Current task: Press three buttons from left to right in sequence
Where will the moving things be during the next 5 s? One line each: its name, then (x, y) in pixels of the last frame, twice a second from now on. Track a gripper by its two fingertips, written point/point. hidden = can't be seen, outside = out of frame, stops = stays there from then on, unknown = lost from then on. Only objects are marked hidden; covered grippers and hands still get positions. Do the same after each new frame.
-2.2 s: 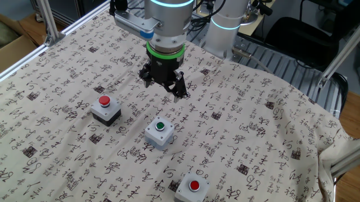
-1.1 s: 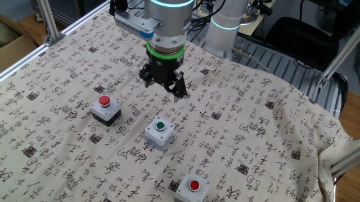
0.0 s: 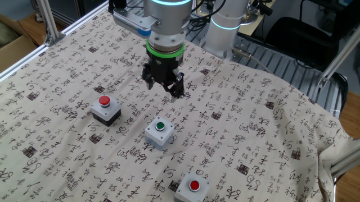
gripper: (167, 100)/(159, 93) (163, 96)/(163, 96) (162, 97)/(162, 97) (151, 97)/(151, 97) (137, 97)/(137, 97) (131, 97)/(131, 97) (130, 97)/(130, 97) stops

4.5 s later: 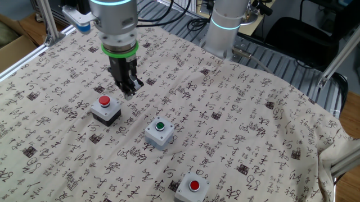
gripper: (129, 99)/(129, 99) (129, 99)/(129, 99) (128, 99)/(128, 99) (128, 99)/(128, 99) (128, 99)/(128, 99) (128, 99)/(128, 99) (125, 100)/(125, 100) (114, 98)/(114, 98) (108, 96)/(108, 96) (104, 97)/(104, 97) (103, 99)/(103, 99)

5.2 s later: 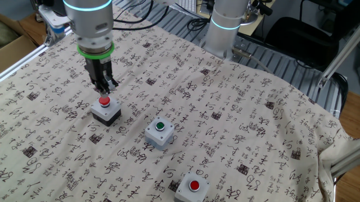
gripper: (103, 99)/(103, 99) (103, 100)/(103, 100) (103, 100)/(103, 100) (104, 101)/(104, 101) (103, 101)/(103, 101) (103, 100)/(103, 100) (103, 100)/(103, 100) (103, 96)/(103, 96) (103, 96)/(103, 96) (103, 91)/(103, 91) (105, 90)/(105, 90)

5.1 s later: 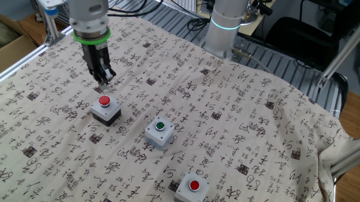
gripper: (112, 92)/(112, 92) (124, 97)/(124, 97) (128, 102)/(128, 102) (128, 102)/(128, 102) (128, 102)/(128, 102) (128, 102)/(128, 102) (128, 102)/(128, 102) (128, 102)/(128, 102) (128, 102)/(128, 102) (129, 104)/(129, 104) (136, 109)/(136, 109)

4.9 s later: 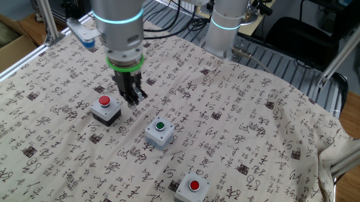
gripper: (132, 107)/(132, 107) (143, 112)/(143, 112) (151, 115)/(151, 115) (157, 118)/(157, 118) (159, 121)/(159, 121) (160, 123)/(160, 123) stops

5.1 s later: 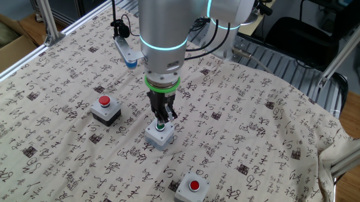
gripper: (162, 124)/(162, 124) (162, 123)/(162, 123) (161, 115)/(161, 115) (160, 116)/(160, 116) (160, 116)/(160, 116) (160, 115)/(160, 115) (160, 116)/(160, 116) (160, 116)/(160, 116) (161, 115)/(161, 115) (165, 121)/(165, 121) (174, 131)/(174, 131)

